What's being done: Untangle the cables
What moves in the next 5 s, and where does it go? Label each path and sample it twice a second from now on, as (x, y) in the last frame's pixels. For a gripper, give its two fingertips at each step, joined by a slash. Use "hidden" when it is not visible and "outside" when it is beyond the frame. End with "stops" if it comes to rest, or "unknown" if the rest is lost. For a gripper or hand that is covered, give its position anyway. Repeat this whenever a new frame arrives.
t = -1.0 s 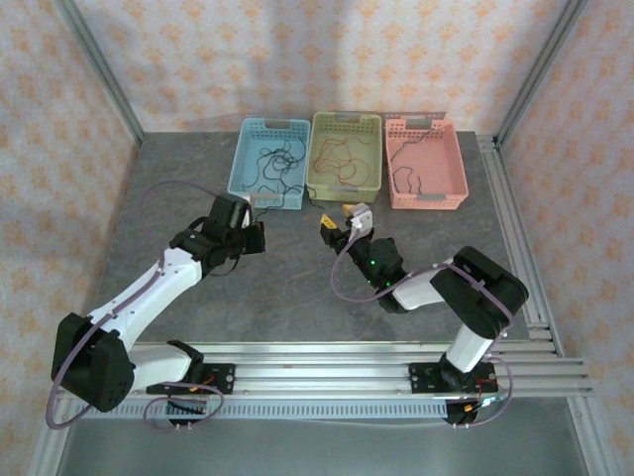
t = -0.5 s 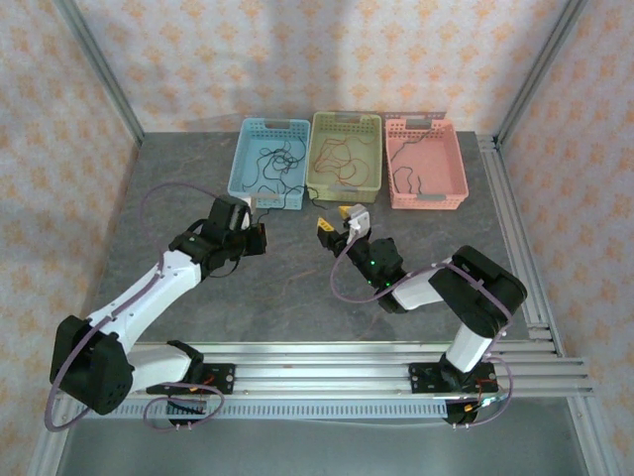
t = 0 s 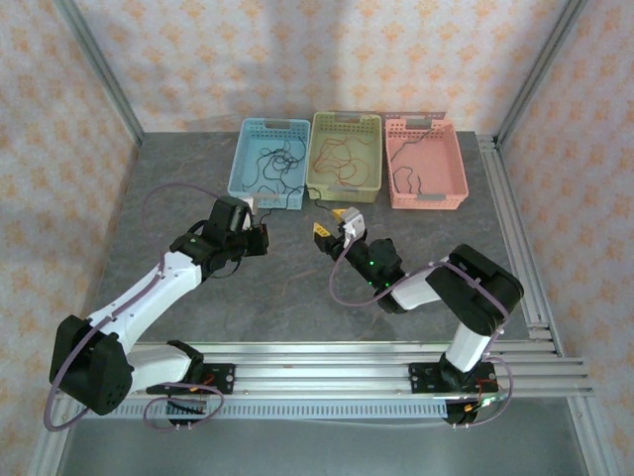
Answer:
thin black cable: (293, 198) (295, 201) (296, 202) (295, 203) (297, 216) (273, 205) (266, 163) (267, 127) (271, 150) (270, 159) (269, 161)
robot's left gripper: (265, 237)/(265, 237) (267, 238)/(267, 238) (267, 242)/(267, 242) (263, 240)/(264, 240) (242, 235)/(242, 235) (229, 233)/(229, 233) (223, 198)/(224, 197) (223, 162)/(223, 162) (233, 171)/(233, 171) (236, 178)/(251, 170) (204, 207)/(233, 192)
robot's right gripper: (316, 224)/(333, 212) (317, 224)/(333, 212) (319, 222)/(330, 214) (328, 217)/(328, 217) (359, 207)/(359, 207) (362, 199)/(382, 201) (363, 200)/(381, 201) (361, 200)/(380, 201) (360, 200)/(378, 201) (358, 201)/(375, 201) (366, 200)/(384, 202)

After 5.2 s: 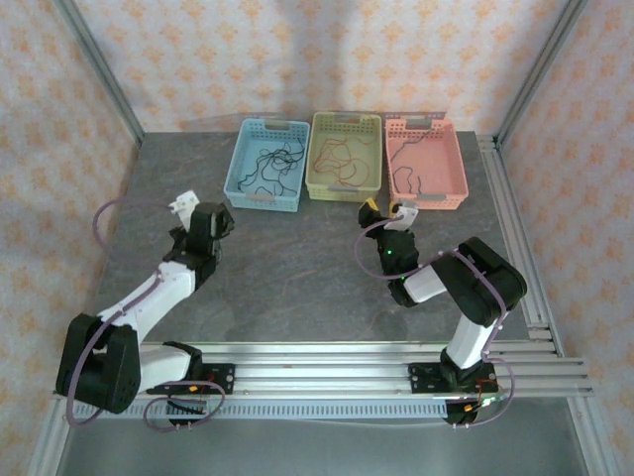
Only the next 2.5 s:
robot's left gripper: (185, 225)/(215, 209) (165, 229)/(198, 217) (187, 224)/(217, 220) (194, 222)/(225, 219) stops
robot's right gripper: (371, 199)/(391, 203) (387, 197)/(413, 203) (420, 211)/(447, 217) (440, 224)/(465, 231) (441, 210)/(474, 223) (437, 212)/(470, 223)

